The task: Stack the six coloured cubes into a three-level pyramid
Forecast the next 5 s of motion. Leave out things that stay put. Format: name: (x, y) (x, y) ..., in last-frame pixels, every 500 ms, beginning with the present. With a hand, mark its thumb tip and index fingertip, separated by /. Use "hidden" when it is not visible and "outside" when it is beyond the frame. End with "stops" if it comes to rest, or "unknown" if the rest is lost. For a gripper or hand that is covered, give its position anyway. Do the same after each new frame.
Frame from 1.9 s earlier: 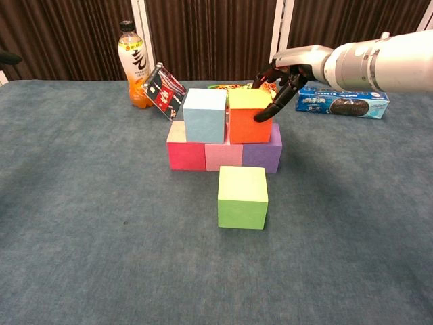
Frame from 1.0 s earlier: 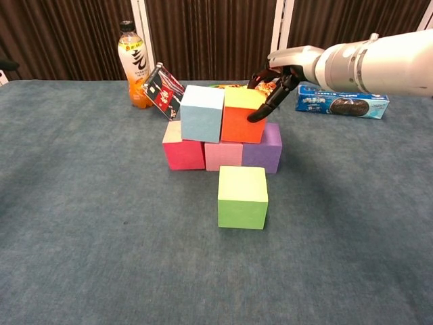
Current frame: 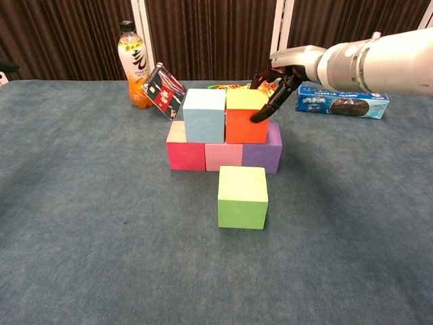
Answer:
right robot hand: (252, 120)/(251, 91) (251, 121)/(250, 92) (251, 121)/(250, 92) (250, 120)/(248, 91) (252, 120)/(246, 90) (260, 119)/(252, 82) (299, 119)/(287, 64) (351, 160)/(324, 105) (294, 215)/(268, 158) (274, 210)/(256, 158) (259, 209)/(251, 165)
left robot hand: (18, 68)/(0, 73) (17, 70)/(0, 74) (16, 70)/(0, 75) (17, 72)/(0, 77) (16, 73)/(1, 82) (19, 71)/(3, 80) (14, 65)/(0, 71) (7, 58)/(0, 64) outside outside outside

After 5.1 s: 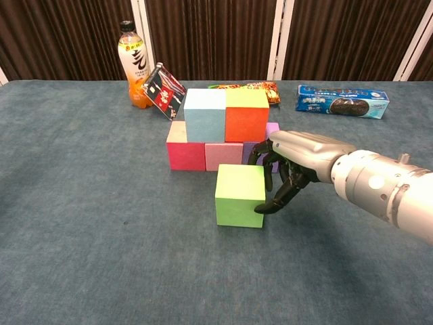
green cube: (240, 195) (260, 131) (246, 45) (233, 59) (225, 72) (224, 78) (221, 75) (221, 76) (224, 78) (227, 77) (227, 77)
right robot hand: (256, 209)/(250, 167) (281, 144)/(270, 97) (267, 49)/(258, 13) (251, 61)/(244, 27) (242, 73)/(235, 40) (241, 80)/(234, 47) (238, 77)/(231, 45) (238, 78)/(232, 46) (240, 81)/(234, 48) (243, 80)/(236, 49) (244, 78)/(234, 48)

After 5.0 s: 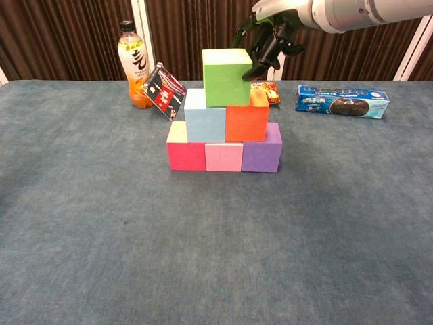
right robot hand: (244, 78)/(234, 48) (251, 85)/(238, 48) (271, 70)/(252, 34) (283, 26)/(259, 38) (282, 15)/(261, 46) (276, 29)/(262, 59) (274, 32)/(261, 60) (262, 21)/(248, 52) (260, 38)/(249, 63) (261, 34)/(249, 61) (283, 19)/(268, 48)

